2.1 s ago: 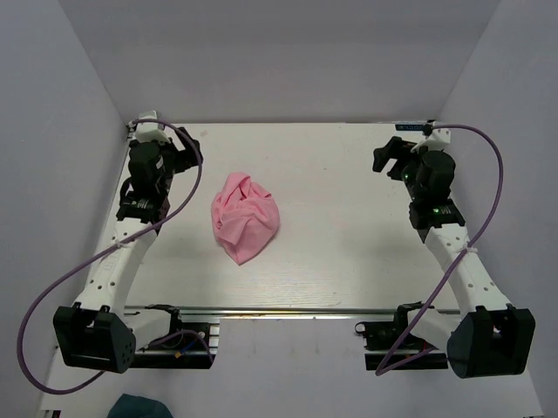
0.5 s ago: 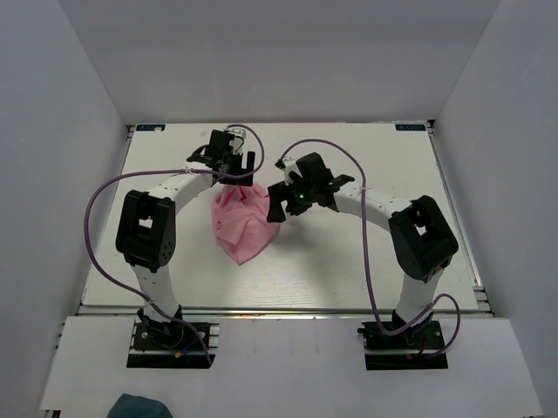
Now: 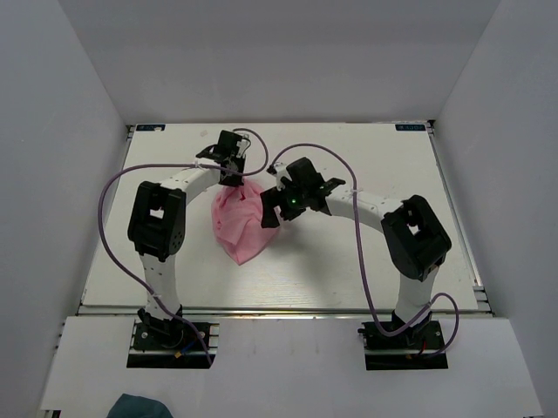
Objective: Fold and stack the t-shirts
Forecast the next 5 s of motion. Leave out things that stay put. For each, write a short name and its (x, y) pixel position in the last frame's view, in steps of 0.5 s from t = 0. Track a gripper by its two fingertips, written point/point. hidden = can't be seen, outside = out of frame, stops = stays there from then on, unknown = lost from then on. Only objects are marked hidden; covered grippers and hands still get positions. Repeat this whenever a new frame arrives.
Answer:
pink t-shirt: (244, 218) (243, 214) (257, 182) (278, 145) (287, 136) (290, 168) (290, 189) stops
robot's left gripper: (236, 184)/(236, 184) (232, 168)/(232, 168) (206, 127)/(206, 127) (205, 98)/(205, 98) (185, 67)/(185, 67) (211, 68)/(211, 68) (250, 143)/(252, 143) (232, 139)/(256, 138) (192, 205)/(219, 196) (184, 244)/(209, 231) (194, 242)/(210, 235)
robot's right gripper: (262, 225)/(280, 216) (269, 214)/(269, 214) (318, 144)/(318, 144) (355, 101)/(355, 101) (390, 75)/(390, 75) (384, 80)/(384, 80) (348, 136)/(350, 136) (340, 134)/(365, 133) (346, 164)/(373, 167) (342, 181)/(368, 185) (345, 183)/(371, 187)

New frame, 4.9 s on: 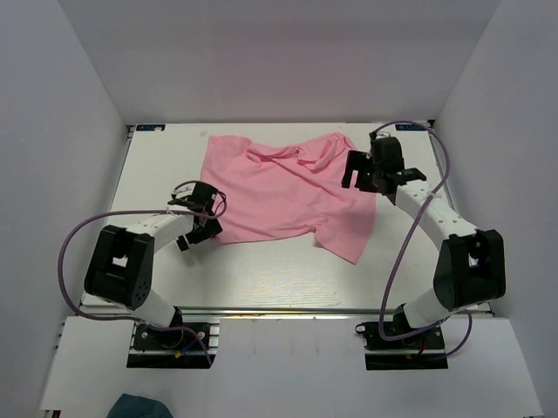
pink t-shirt: (290, 193) (290, 193) (290, 193) (289, 191) (287, 183) (290, 159) (302, 140) (309, 149) (305, 177) (298, 212) (300, 197)
robot's left gripper: (188, 246)/(211, 235) (206, 235)/(206, 235) (205, 226)/(205, 226) (205, 227)/(205, 227) (204, 195)/(204, 195) (187, 128)/(187, 128) (160, 89)/(160, 89) (119, 70)/(119, 70) (134, 77)/(134, 77) (210, 132)/(210, 132) (226, 132)/(226, 132)
robot's right gripper: (344, 181)/(369, 185) (345, 210)/(370, 214) (336, 254)/(361, 257) (346, 253)/(346, 253) (343, 200)/(343, 200) (390, 114)/(390, 114) (449, 68)/(449, 68) (503, 69)/(503, 69) (477, 77)/(477, 77) (378, 123)/(378, 123) (352, 126)/(354, 126)

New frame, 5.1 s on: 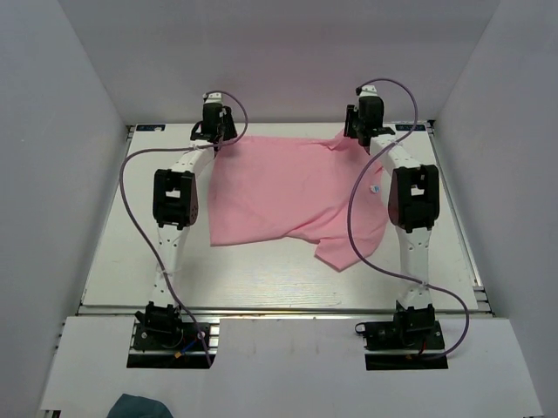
robot's left gripper: (222, 132)/(234, 129) (211, 122)/(234, 117) (205, 190)/(230, 184) (211, 217)/(234, 210) (212, 198)/(235, 192) (220, 197)/(233, 193) (227, 192)/(227, 192) (227, 166)/(227, 166) (233, 162)/(233, 162) (208, 180)/(233, 175) (200, 224)/(220, 217)
robot's right gripper: (347, 128)/(357, 128) (346, 115)/(370, 117) (348, 181)/(372, 185) (335, 223)/(358, 225) (332, 230)/(355, 232) (332, 232)/(355, 234) (332, 231)/(355, 233) (333, 230)/(356, 233) (333, 228)/(356, 230) (333, 228)/(357, 230) (338, 222)/(362, 225)

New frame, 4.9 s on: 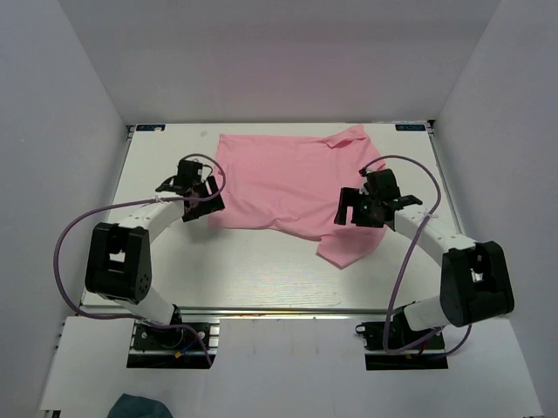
pink t-shirt: (303, 189) (303, 189) (303, 189) (303, 189) (303, 187) (302, 184) (298, 174) (304, 181) (306, 183) (309, 180) (317, 168)
robot's left gripper: (199, 216)/(221, 208) (210, 226)/(219, 223) (216, 223)/(216, 223) (216, 223)/(216, 223) (213, 224)/(213, 224) (213, 215)/(213, 215) (205, 148)/(205, 148) (229, 188)/(240, 187) (251, 235)/(265, 236) (261, 237)/(261, 237) (245, 150)/(245, 150)
robot's right gripper: (336, 221)/(360, 223) (344, 234)/(369, 237) (339, 253)/(364, 255) (336, 270)/(361, 269) (347, 252)/(366, 256) (353, 236)/(353, 236) (381, 166)/(381, 166) (371, 186)/(371, 186) (371, 197)/(371, 197) (374, 202)/(374, 202) (396, 161)/(396, 161)

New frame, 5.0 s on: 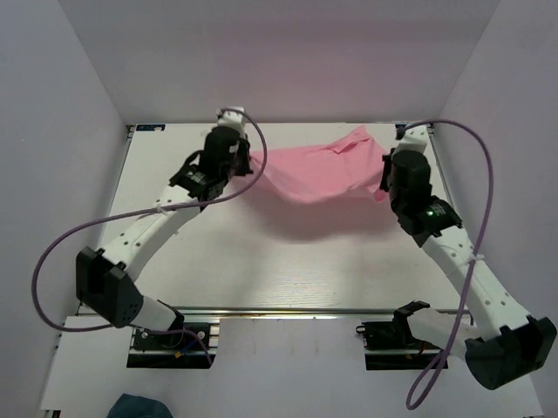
pink t-shirt: (316, 169) (327, 142) (314, 161) (299, 204) (297, 207) (304, 186) (304, 187) (305, 190) stops
robot's left gripper: (248, 158)/(248, 158) (194, 88)/(194, 88) (122, 73)/(122, 73) (174, 77)/(174, 77) (222, 144)/(222, 144) (224, 141)/(224, 141) (222, 157)/(222, 157) (219, 154)/(219, 154) (210, 174)/(229, 171) (209, 152)/(233, 148) (224, 161)/(246, 158)
robot's right gripper: (393, 167)/(393, 167) (460, 92)/(460, 92) (517, 80)/(517, 80) (453, 72)/(453, 72) (364, 114)/(364, 114) (355, 128)/(355, 128) (363, 136)/(363, 136) (368, 147)/(368, 147) (365, 168)/(375, 166) (361, 152)/(387, 150) (361, 148)/(378, 151)

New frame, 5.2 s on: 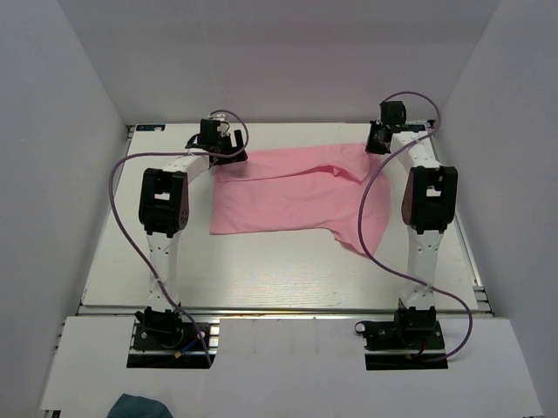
robot's left gripper: (225, 161)/(246, 158) (223, 162)/(244, 158) (221, 162)/(243, 157) (212, 172)/(234, 168) (217, 180)/(225, 179) (223, 176)/(223, 176) (223, 171)/(223, 171) (217, 165)/(217, 165) (217, 167)/(217, 167) (216, 172)/(217, 172) (200, 176)/(225, 171)
robot's right gripper: (370, 151)/(370, 151) (384, 156)/(384, 156) (367, 155)/(388, 159) (365, 149)/(387, 153) (349, 172)/(369, 177) (347, 180)/(364, 184) (352, 179)/(352, 179) (356, 174)/(356, 174) (361, 170)/(361, 170) (366, 179)/(381, 186) (344, 170)/(366, 170)

